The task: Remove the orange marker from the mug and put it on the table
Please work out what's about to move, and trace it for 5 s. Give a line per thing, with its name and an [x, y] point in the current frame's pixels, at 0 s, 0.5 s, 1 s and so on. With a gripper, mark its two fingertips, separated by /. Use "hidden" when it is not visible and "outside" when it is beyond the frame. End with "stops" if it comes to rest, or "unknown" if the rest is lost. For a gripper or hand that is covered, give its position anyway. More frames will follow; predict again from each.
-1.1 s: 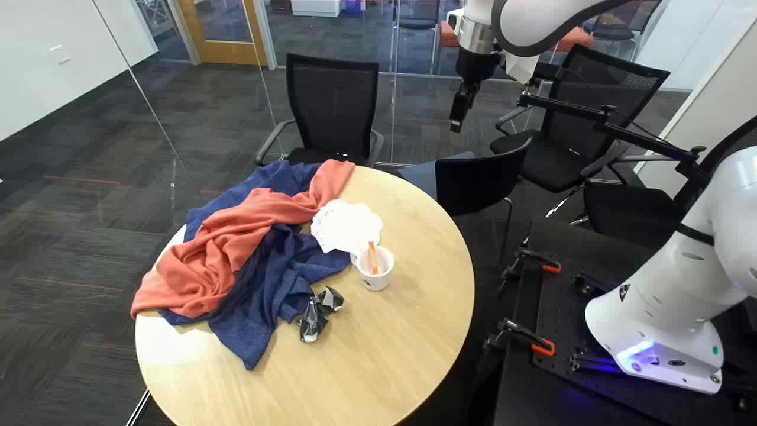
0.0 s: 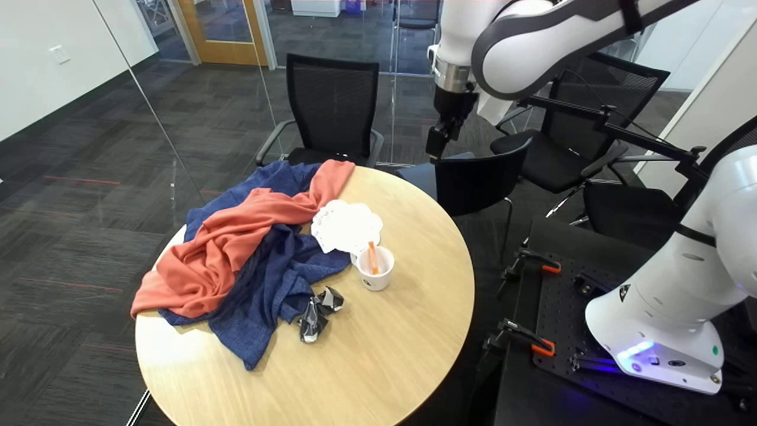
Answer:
gripper: [451, 139]/[435, 162] [426, 172]/[402, 189] [413, 199]/[387, 216] [412, 200]/[385, 216] [405, 220]/[372, 231] [402, 234]/[369, 245] [397, 241]/[366, 252] [387, 247]/[363, 256] [380, 250]/[364, 256] stops

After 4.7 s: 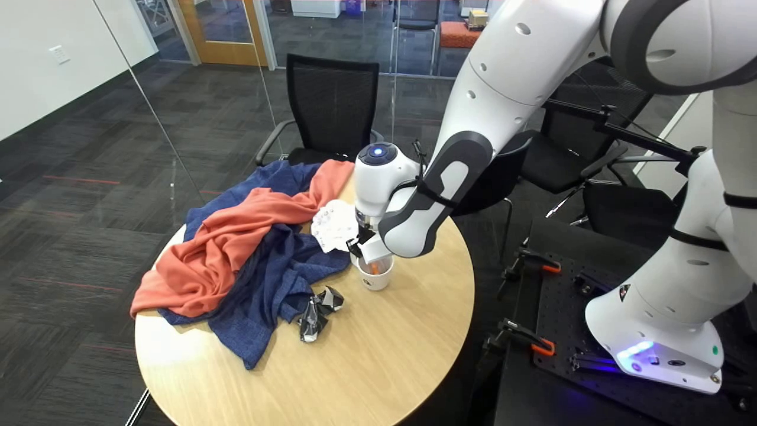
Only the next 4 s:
orange marker: [374, 262] [373, 261] [371, 259] [372, 258] [382, 280] [388, 304] [388, 314] [386, 320] [384, 327]
gripper: [378, 255]/[367, 258] [375, 254]/[368, 257] [371, 248]/[366, 251] [369, 239]/[363, 242] [376, 267]/[372, 272] [383, 293]/[380, 299] [383, 310]/[380, 316] [381, 310]/[372, 330] [374, 293]/[357, 327]

